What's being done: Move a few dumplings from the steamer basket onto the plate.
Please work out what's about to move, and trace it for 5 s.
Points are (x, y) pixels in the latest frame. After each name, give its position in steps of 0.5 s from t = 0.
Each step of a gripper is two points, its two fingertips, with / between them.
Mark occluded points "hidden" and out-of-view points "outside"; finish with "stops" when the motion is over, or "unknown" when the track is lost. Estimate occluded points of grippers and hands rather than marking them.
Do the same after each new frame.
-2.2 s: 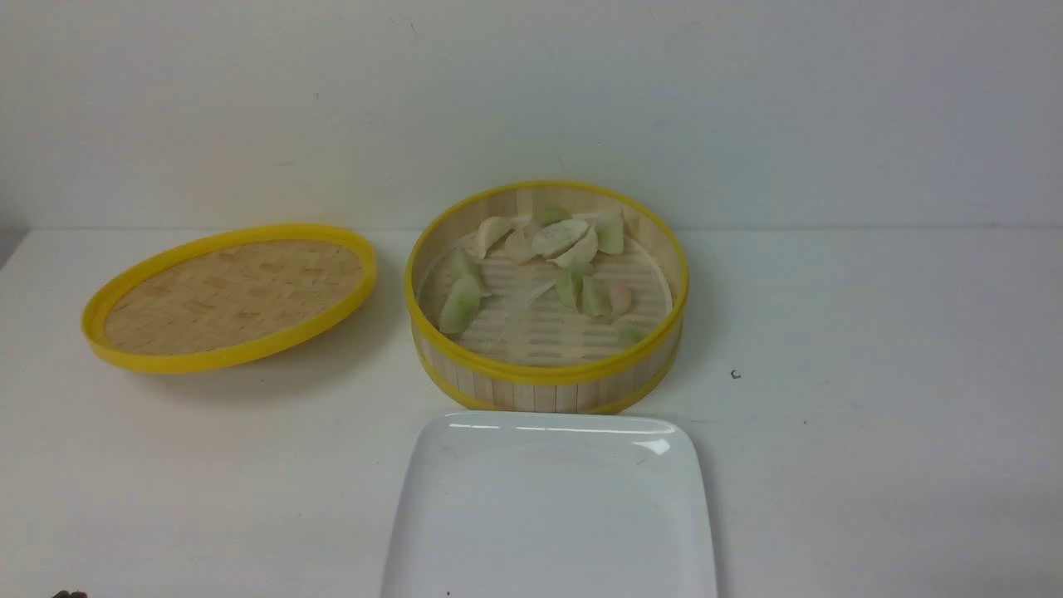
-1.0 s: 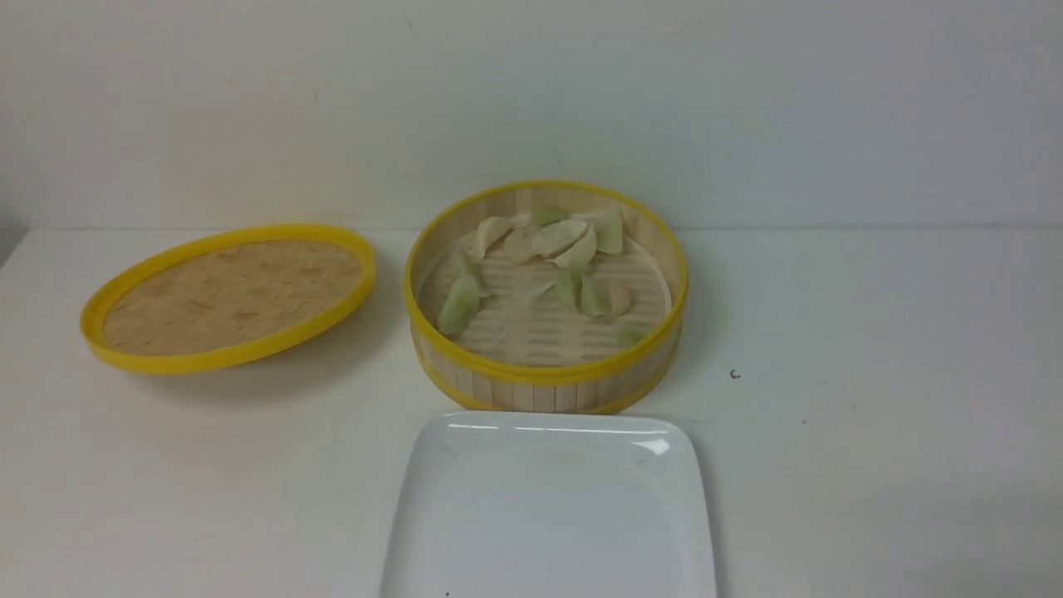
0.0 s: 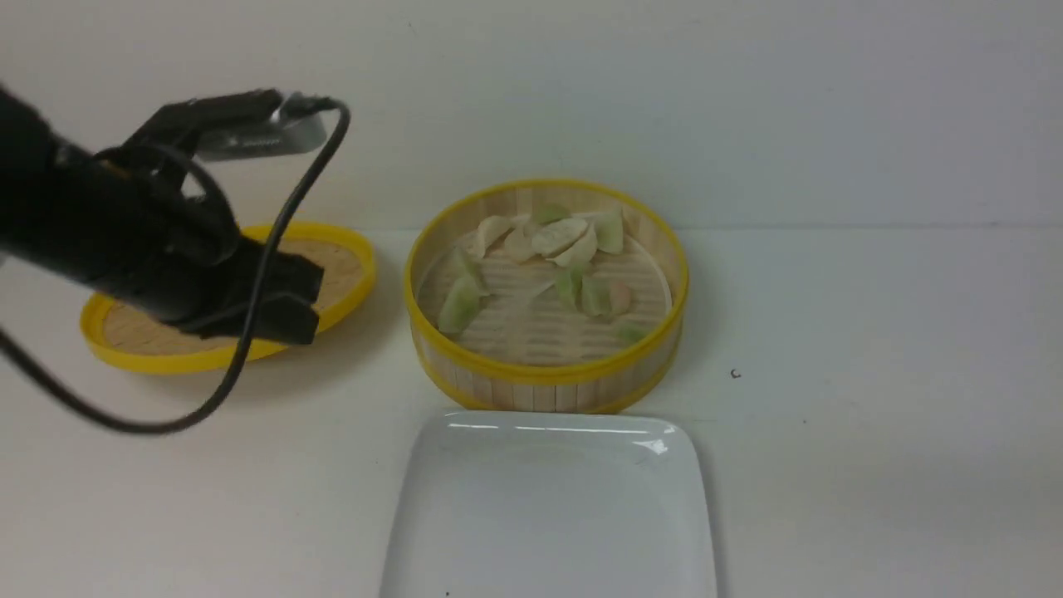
pale green dumpling: (460, 306) (460, 306) (461, 308) (463, 312) (452, 229) (467, 399) (484, 535) (508, 537) stops
pink dumpling: (618, 299) (618, 299) (618, 299) (618, 299) (618, 299) (618, 299) (618, 299) (618, 299) (618, 299) (605, 262) (577, 313)
robot's left gripper: (309, 334)/(309, 334) (448, 234)/(458, 238) (452, 281)/(485, 297) (463, 295)/(481, 305) (462, 216)/(484, 226) (498, 496)/(518, 511) (475, 433)/(515, 461) (279, 327)/(279, 327) (76, 345)/(76, 345) outside outside
robot's right gripper: outside outside outside outside outside outside (1028, 389)/(1028, 389) (717, 255)/(721, 254) (602, 291)/(636, 276) (607, 301)/(623, 295) (583, 194)/(605, 188)

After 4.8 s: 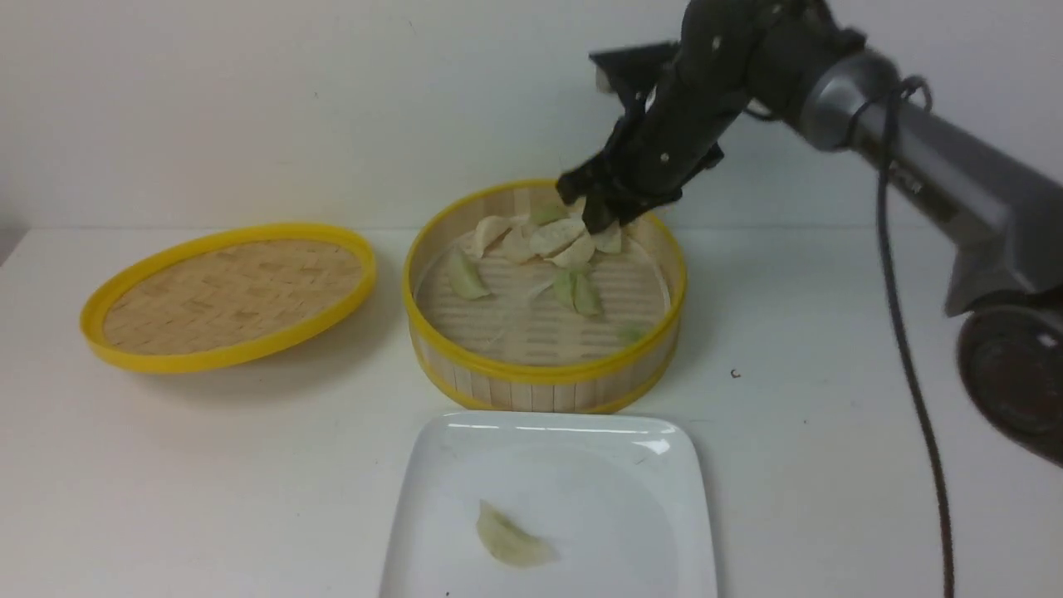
pink dumpling: (586, 208) (563, 470) (561, 530) (558, 538) stops
robot's left gripper: outside outside outside outside outside (34, 325)/(34, 325) (13, 435)/(13, 435) (4, 459)/(4, 459) outside stops
robot's right gripper: (592, 230)/(611, 225) (550, 456)/(571, 442) (548, 530)/(592, 495) (682, 260)/(687, 257) outside outside outside outside outside outside outside

